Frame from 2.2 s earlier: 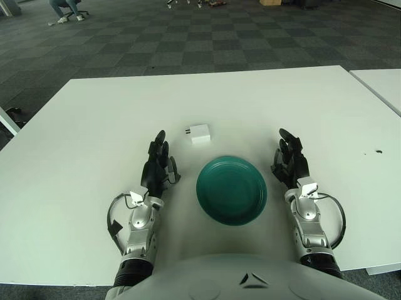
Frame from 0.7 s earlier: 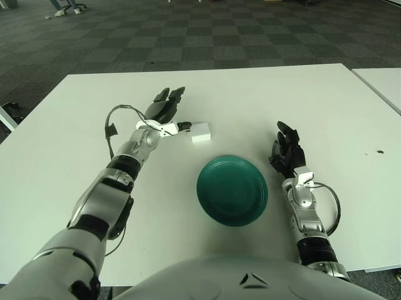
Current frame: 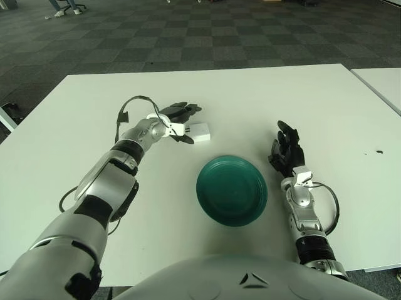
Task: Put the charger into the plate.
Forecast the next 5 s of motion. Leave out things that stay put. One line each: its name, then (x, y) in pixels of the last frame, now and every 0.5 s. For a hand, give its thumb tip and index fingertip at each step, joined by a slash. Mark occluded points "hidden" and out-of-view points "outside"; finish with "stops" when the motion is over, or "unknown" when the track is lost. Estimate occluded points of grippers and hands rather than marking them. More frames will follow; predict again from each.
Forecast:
white charger: (200, 133) (200, 133) (200, 133) (200, 133) (200, 133) (199, 132) (197, 131) (197, 131) (206, 115) (216, 111) (227, 132)
left robot hand: (194, 142)/(201, 109) (198, 142)/(205, 111) (203, 142)/(208, 114) (206, 142)/(210, 117) (202, 144)/(204, 119) (201, 144)/(203, 121) (197, 142)/(200, 121) (197, 142)/(200, 121) (205, 126)/(212, 105) (215, 125)/(225, 100) (224, 146)/(239, 122)

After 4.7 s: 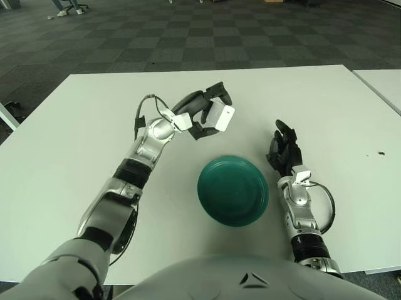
white charger: (220, 116) (232, 143) (235, 167) (229, 175) (227, 179) (227, 183) (227, 186) (220, 177) (216, 172) stops
green plate: (232, 191) (232, 191) (232, 191) (232, 191) (233, 190) (233, 188) (231, 189) (225, 181) stops
left robot hand: (219, 130)/(231, 104) (227, 157)/(245, 134) (226, 180)/(250, 160) (221, 187)/(243, 168) (218, 190)/(240, 173) (217, 194)/(240, 177) (220, 196)/(242, 176) (215, 197)/(244, 173) (220, 186)/(251, 151) (213, 154)/(224, 111) (187, 124)/(181, 99)

